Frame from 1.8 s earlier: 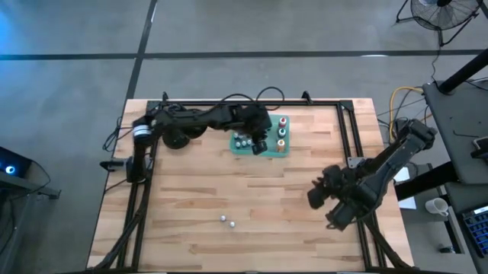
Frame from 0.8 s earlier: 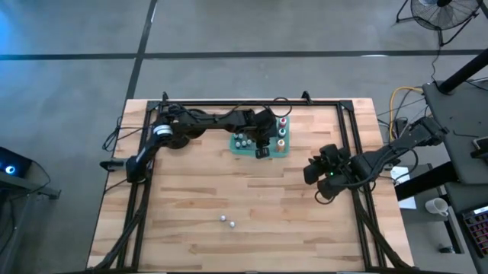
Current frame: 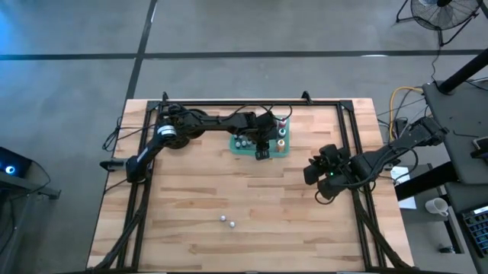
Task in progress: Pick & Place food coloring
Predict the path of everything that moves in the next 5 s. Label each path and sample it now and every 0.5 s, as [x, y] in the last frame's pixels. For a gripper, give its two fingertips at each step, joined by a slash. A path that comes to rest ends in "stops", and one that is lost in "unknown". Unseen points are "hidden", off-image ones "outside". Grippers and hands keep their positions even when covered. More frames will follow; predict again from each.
robot's left gripper: [269, 142]/[269, 147] [270, 135]/[270, 141] [264, 128]/[265, 134] [258, 126]/[260, 132] [229, 155]/[228, 162] [226, 207]/[222, 214] [230, 216]/[227, 222] [227, 219]/[223, 225] [227, 220]/[225, 223] [229, 196]/[228, 198] [250, 132]/[251, 134]
robot's right gripper: [310, 159]/[314, 157] [310, 158]/[314, 155] [308, 152]/[312, 150] [308, 136]/[312, 133] [309, 134]/[312, 131] [308, 137]/[312, 134] [307, 142]/[310, 139] [307, 142]/[310, 139] [307, 143]/[310, 140] [307, 136]/[310, 133] [308, 128]/[311, 126]

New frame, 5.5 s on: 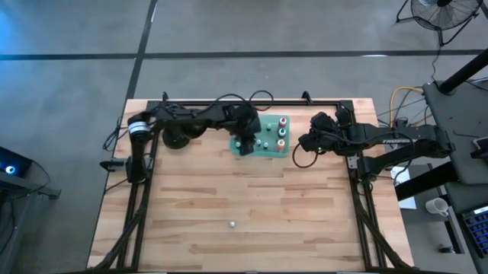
robot's left gripper: [255, 139]/[256, 141] [257, 147]/[257, 149] [257, 146]/[257, 150] [255, 135]/[254, 142] [239, 193]/[235, 199] [236, 222]/[232, 228] [236, 225]/[232, 231] [236, 225]/[234, 228] [238, 202]/[238, 203] [262, 126]/[262, 127] [269, 123]/[270, 124]
robot's right gripper: [312, 121]/[315, 119] [312, 123]/[315, 121] [313, 124]/[315, 122] [313, 125]/[316, 123] [311, 129]/[314, 127] [311, 129]/[314, 127] [311, 131]/[314, 129] [311, 132]/[313, 129] [311, 132]/[314, 129] [317, 124]/[320, 122] [317, 124]/[320, 122]

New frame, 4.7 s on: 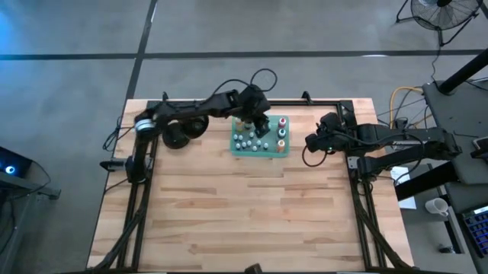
robot's left gripper: [267, 119]/[268, 120] [265, 128]/[266, 129] [262, 130]/[263, 132] [264, 129]/[266, 132] [265, 114]/[267, 119] [243, 129]/[245, 133] [217, 143]/[217, 147] [203, 149]/[202, 152] [202, 161]/[202, 165] [194, 158]/[193, 162] [195, 159]/[194, 162]
robot's right gripper: [317, 124]/[320, 122] [317, 124]/[320, 123] [317, 125]/[320, 123] [317, 125]/[320, 123] [317, 124]/[320, 122] [302, 144]/[303, 141] [319, 148]/[319, 145] [321, 164]/[320, 161] [312, 170]/[310, 167] stops

